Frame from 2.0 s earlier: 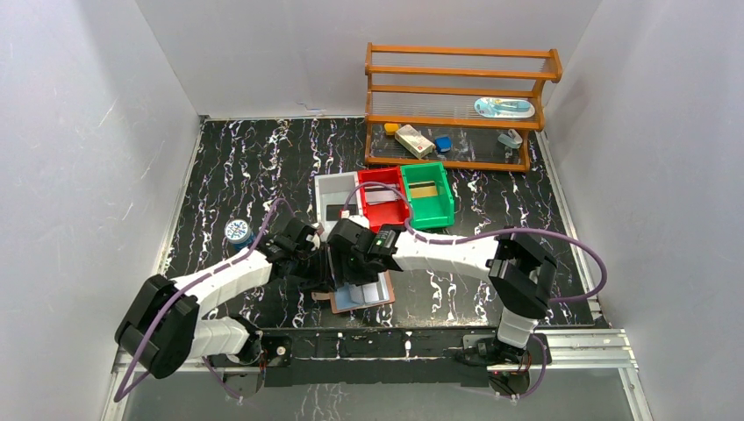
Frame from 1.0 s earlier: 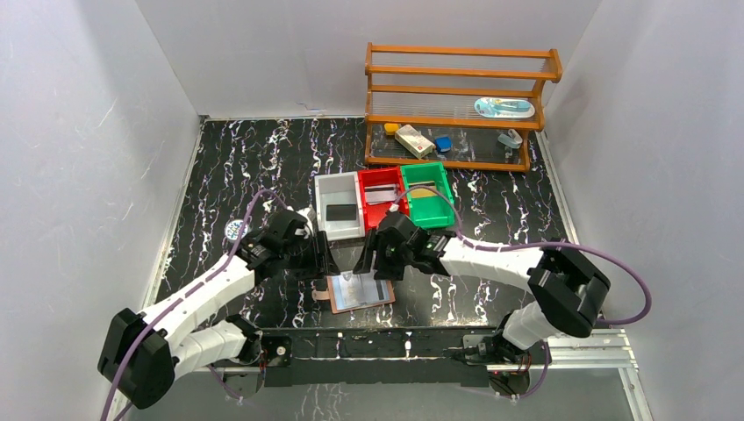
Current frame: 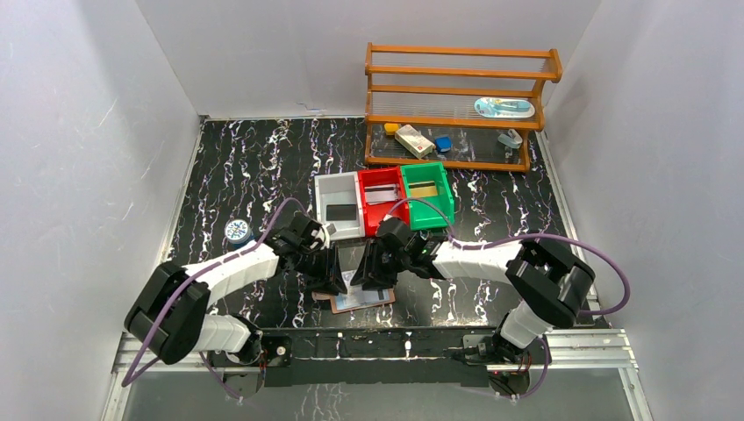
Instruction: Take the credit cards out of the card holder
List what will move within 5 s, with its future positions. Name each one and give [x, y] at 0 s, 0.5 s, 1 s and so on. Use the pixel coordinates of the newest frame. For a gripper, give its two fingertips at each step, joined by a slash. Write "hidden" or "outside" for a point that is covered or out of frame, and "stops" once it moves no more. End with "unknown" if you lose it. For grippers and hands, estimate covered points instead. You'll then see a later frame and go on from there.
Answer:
robot's left gripper: [338, 292]/[346, 291] [337, 295]/[344, 294] [337, 295]/[344, 294] [336, 295]/[343, 294] [332, 293]/[342, 291] [348, 279]/[359, 277] [347, 292]/[355, 291] [347, 293]/[354, 292] [344, 293]/[352, 292] [351, 284]/[361, 282] [353, 292]/[360, 290]
robot's right gripper: [352, 282]/[362, 286] [354, 283]/[364, 286] [357, 286]/[361, 287] [362, 287]/[362, 287] [368, 289]/[368, 289] [369, 290]/[369, 290] [366, 288]/[369, 289] stops

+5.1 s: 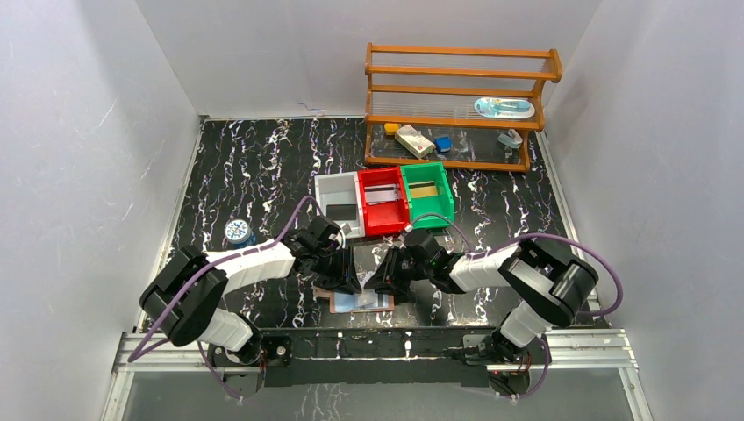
silver patterned credit card: [369, 288] [372, 286] [379, 256] hidden hidden hidden hidden [384, 195] stops
robot's left gripper: [353, 292]/[360, 290] [351, 291]/[360, 290] [337, 283]/[352, 281] [307, 264]/[340, 262] [279, 243]/[313, 238] [278, 238]/[312, 236] [277, 238]/[311, 235] [276, 238]/[310, 235] [277, 239]/[311, 236] [281, 242]/[314, 240] [301, 241]/[330, 239]
robot's right gripper: [365, 285]/[369, 288] [369, 284]/[369, 284] [382, 263]/[382, 263] [392, 221]/[392, 221] [388, 195]/[388, 195] [386, 187]/[386, 187] [382, 185]/[382, 185] [383, 193]/[383, 186] [381, 192]/[382, 181] [378, 190]/[400, 168] [378, 233]/[399, 237]

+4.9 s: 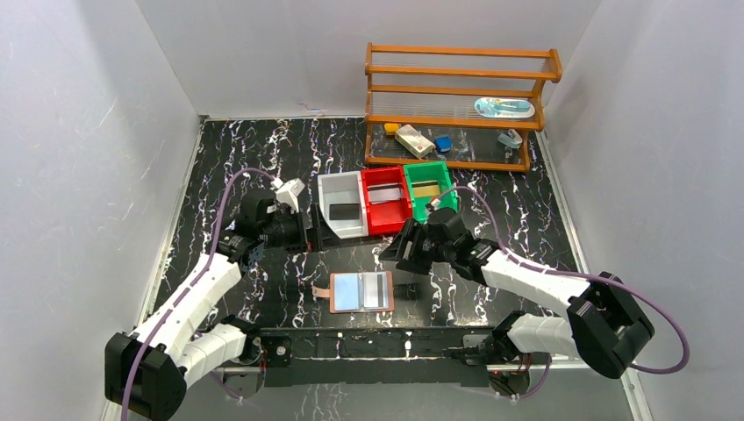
robot's left gripper: [318, 244]/[342, 241] [328, 257]/[348, 252] [342, 275]/[362, 273] [357, 283]/[368, 282] [356, 289]/[365, 288] [361, 292]/[366, 291] [363, 292]/[364, 292] [358, 294]/[360, 294] stops
robot's right gripper: [380, 257]/[396, 265] [371, 280]/[384, 286] [373, 281]/[385, 286] [374, 282]/[384, 287] [373, 282]/[383, 288] [373, 284]/[382, 288] stops

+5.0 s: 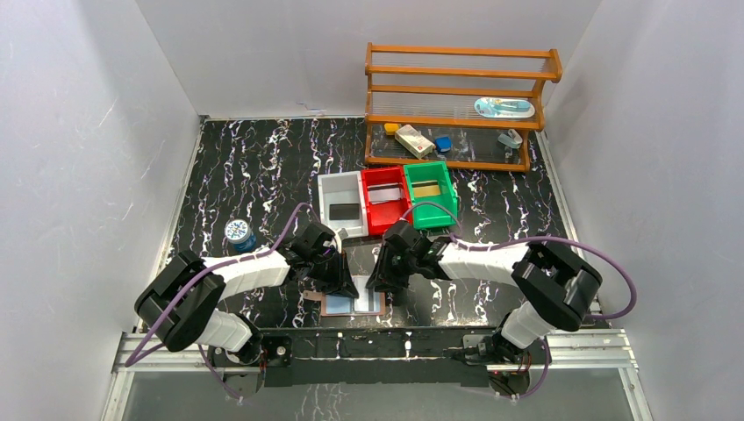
robot's left gripper: [355, 295]/[357, 295] [353, 296]/[357, 295] [353, 295]/[355, 295] [356, 298]/[358, 297] [352, 297]/[354, 297] [349, 297]/[352, 296] [349, 297]/[351, 297] [348, 297]/[352, 296] [350, 296]/[353, 295] [344, 292]/[346, 292] [341, 292]/[342, 292]
robot's right gripper: [368, 285]/[375, 288] [369, 286]/[377, 289] [369, 286]/[377, 289] [369, 286]/[377, 289] [368, 286]/[376, 289] [368, 286]/[376, 289] [358, 271]/[368, 273] [363, 288]/[371, 291] [363, 288]/[370, 291] [364, 287]/[371, 290] [368, 275]/[376, 277]

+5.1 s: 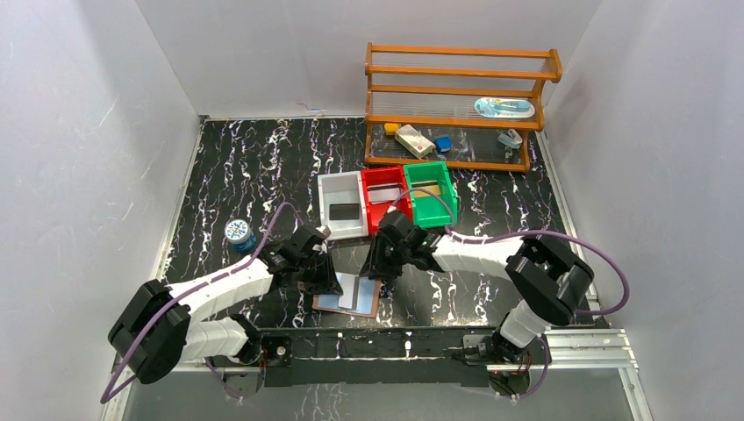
silver credit card with black stripe: [350, 292] [350, 292] [348, 291] [344, 289] [336, 274] [328, 256] [332, 241] [341, 238] [346, 239] [361, 221] [379, 197]
robot's left gripper: [340, 291]/[341, 291] [341, 291]/[343, 290] [347, 290]/[349, 289] [341, 287]/[342, 287] [334, 272]/[335, 272] [325, 257]/[326, 256] [328, 241]/[329, 241] [336, 235]/[337, 235] [343, 238]/[343, 237] [341, 240]/[345, 236] [305, 256]/[331, 243]
robot's right gripper: [361, 274]/[369, 277] [354, 286]/[362, 290] [353, 287]/[361, 290] [353, 285]/[362, 289] [346, 271]/[365, 277] [355, 235]/[379, 238] [381, 225]/[394, 235] [353, 236]/[359, 242] [348, 237]/[349, 239] [354, 232]/[354, 232] [387, 190]/[387, 190]

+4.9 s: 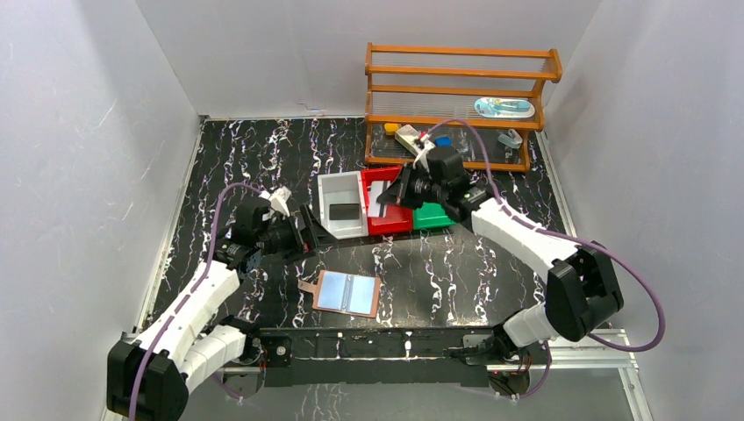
silver credit card with black stripe: [378, 199] [389, 185] hidden hidden hidden hidden hidden [386, 193] stops
robot's left gripper: [315, 252]/[337, 240] [278, 245]/[309, 236] [272, 243]/[304, 234] [271, 243]/[303, 234] [271, 244]/[303, 235] [271, 244]/[303, 235] [271, 245]/[304, 236] [276, 247]/[308, 239] [300, 258]/[326, 252] [311, 272]/[335, 265] [316, 281]/[336, 275]
robot's right gripper: [377, 200]/[377, 200] [401, 184]/[401, 184] [389, 183]/[389, 183] [389, 194]/[389, 194] [386, 189]/[386, 189] [386, 191]/[386, 187] [384, 196]/[386, 181] [368, 183]/[383, 166] [372, 278]/[384, 281] [362, 287]/[374, 292] [360, 287]/[371, 292]

